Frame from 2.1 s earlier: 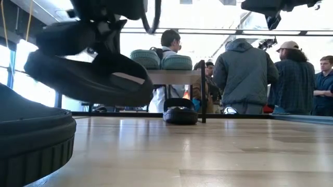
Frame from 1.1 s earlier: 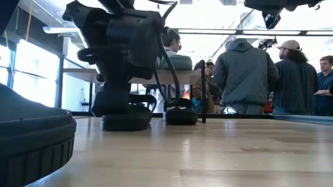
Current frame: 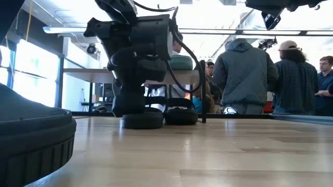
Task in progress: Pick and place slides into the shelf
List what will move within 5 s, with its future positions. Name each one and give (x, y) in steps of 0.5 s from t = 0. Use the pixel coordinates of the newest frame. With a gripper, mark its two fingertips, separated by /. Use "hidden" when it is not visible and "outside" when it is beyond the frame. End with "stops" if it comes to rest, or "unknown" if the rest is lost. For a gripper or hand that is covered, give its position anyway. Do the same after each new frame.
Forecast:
robot's left gripper: (137, 99)/(137, 99) (136, 93)/(136, 99) (134, 69)/(131, 78) (139, 61)/(134, 62) (137, 119)/(136, 120) (137, 117)/(137, 117) (143, 115)/(142, 116) (144, 116)/(143, 117) (146, 115)/(146, 116) stops
robot's right gripper: (246, 2)/(246, 2) (248, 0)/(247, 1) outside (250, 4)/(249, 4) (250, 5)/(249, 5) (250, 5)/(249, 6) (250, 6)/(249, 6) (247, 43)/(247, 44) (219, 88)/(219, 88) (199, 109)/(199, 110) (185, 118)/(186, 118)

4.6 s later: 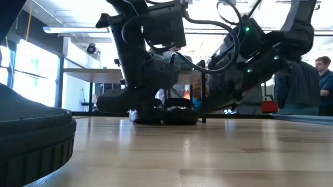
robot's left gripper: (147, 114)/(147, 114) (148, 114)/(148, 114) (149, 113)/(149, 113) (120, 107)/(119, 107) (101, 110)/(101, 110) (99, 108)/(99, 108) (114, 116)/(114, 116) (122, 112)/(122, 112) (128, 114)/(128, 114) (130, 113)/(130, 113) (132, 111)/(132, 111)
robot's right gripper: (196, 112)/(196, 112) (184, 117)/(184, 117) (186, 119)/(187, 119) (187, 120)/(187, 120) (186, 119)/(187, 119) (185, 118)/(186, 118) stops

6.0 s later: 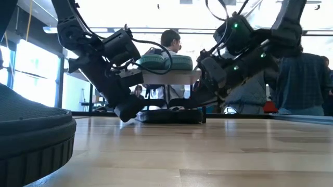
robot's left gripper: (133, 113)/(133, 113) (132, 115)/(132, 115) (135, 112)/(135, 112) (136, 112)/(136, 112) (135, 109)/(135, 109) (142, 69)/(142, 69) (135, 22)/(135, 22) (123, 22)/(123, 22) outside (108, 3)/(108, 3) outside
robot's right gripper: (182, 107)/(182, 107) (201, 113)/(201, 113) (201, 118)/(201, 118) (196, 118)/(196, 118) (196, 119)/(196, 119) (192, 112)/(192, 112) (202, 63)/(202, 63) (233, 17)/(233, 17) (237, 33)/(237, 33) stops

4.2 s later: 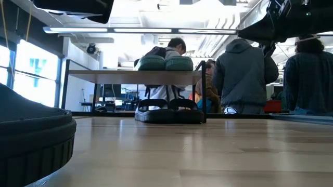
black slide sandal: (29, 136) (29, 136) (29, 136) (29, 136) (29, 136) (29, 136) (29, 136) (29, 136) (20, 133) (10, 130) (9, 135)
robot's left gripper: outside (108, 3)/(108, 3) outside outside outside (35, 5)/(35, 5) outside outside outside outside outside
robot's right gripper: (237, 34)/(237, 34) (237, 34)/(237, 34) (237, 34)/(237, 34) (238, 36)/(238, 36) (238, 38)/(238, 38) (238, 39)/(238, 39) (238, 41)/(238, 41) (238, 41)/(238, 41) (238, 41)/(238, 41) (238, 42)/(238, 42) (239, 45)/(239, 45)

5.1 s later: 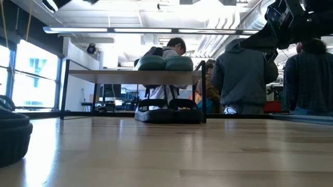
black slide sandal: (9, 137) (8, 138) (11, 129) (16, 117) (20, 100) (34, 51) (76, 30) (61, 73) (70, 100) (69, 100) (78, 103)
robot's left gripper: outside outside outside outside outside outside outside (103, 41)/(103, 41) (98, 68)/(98, 68) (110, 57)/(110, 57) (108, 82)/(108, 82)
robot's right gripper: (239, 45)/(239, 45) (239, 46)/(239, 46) (239, 48)/(239, 48) (240, 49)/(240, 49) (240, 49)/(240, 49) (240, 50)/(240, 50) (240, 50)/(240, 50) stops

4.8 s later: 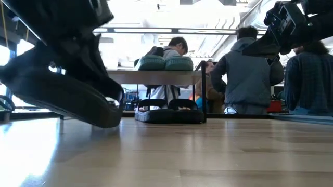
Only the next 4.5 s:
black slide sandal: (65, 97) (95, 111) (109, 112) (112, 112) (106, 108) (112, 108) (114, 108) (115, 108) (114, 109) (112, 110)
robot's left gripper: (106, 75)/(106, 75) (111, 90)/(111, 90) (111, 96)/(111, 96) (113, 98)/(113, 98) (118, 85)/(118, 85) (125, 88)/(125, 88) (125, 88)/(125, 88) (123, 90)/(122, 90) (127, 83)/(119, 92) (131, 33)/(119, 34)

